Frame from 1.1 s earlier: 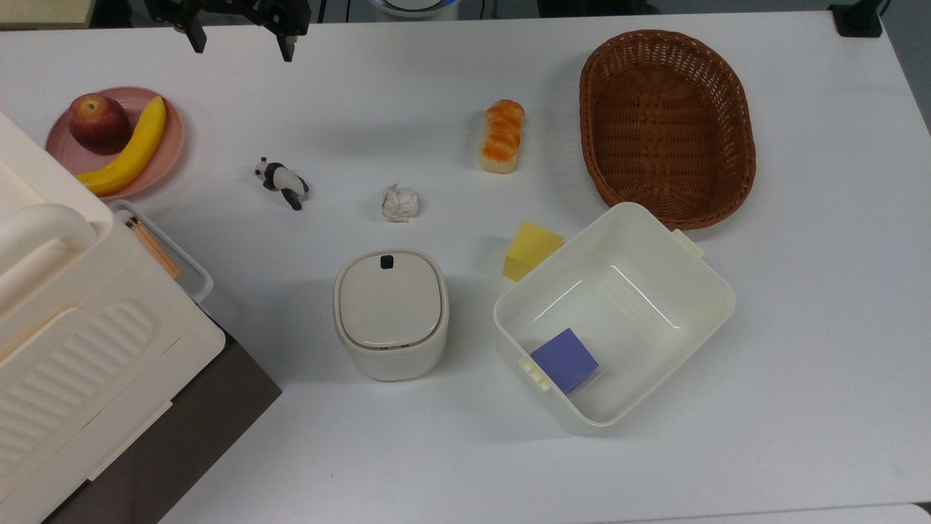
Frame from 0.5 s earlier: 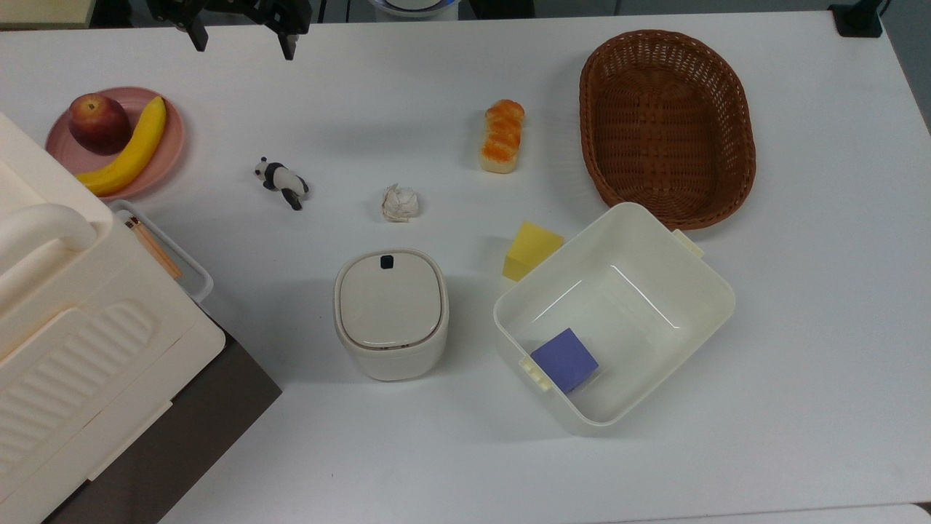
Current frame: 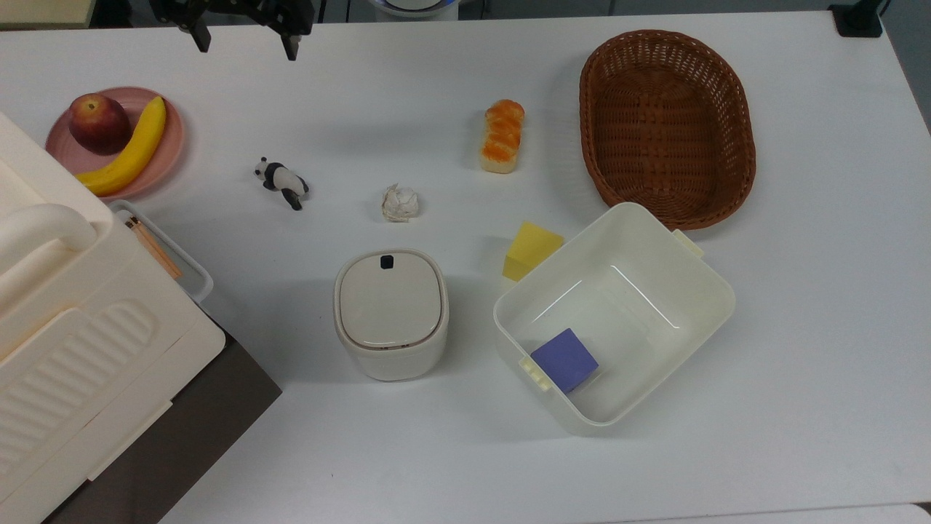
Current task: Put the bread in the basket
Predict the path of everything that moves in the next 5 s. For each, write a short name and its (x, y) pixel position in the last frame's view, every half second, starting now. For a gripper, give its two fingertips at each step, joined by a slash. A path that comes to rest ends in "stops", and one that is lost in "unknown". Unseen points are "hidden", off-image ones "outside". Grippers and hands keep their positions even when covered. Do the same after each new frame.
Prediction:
golden bread roll: (502, 135) (502, 135) (502, 135) (502, 135) (502, 135) (501, 137) (496, 144) (508, 130) (593, 99) (664, 98) (699, 135)
gripper: (212, 55)/(290, 59) (257, 66)/(333, 66) (308, 84)/(379, 79) (388, 118)/(456, 117) (460, 129)/(522, 129) (498, 140)/(555, 143) (506, 148)/(526, 150) (509, 140)/(520, 141) (596, 102)/(607, 102) (657, 88)/(694, 89) (644, 95)/(711, 97)

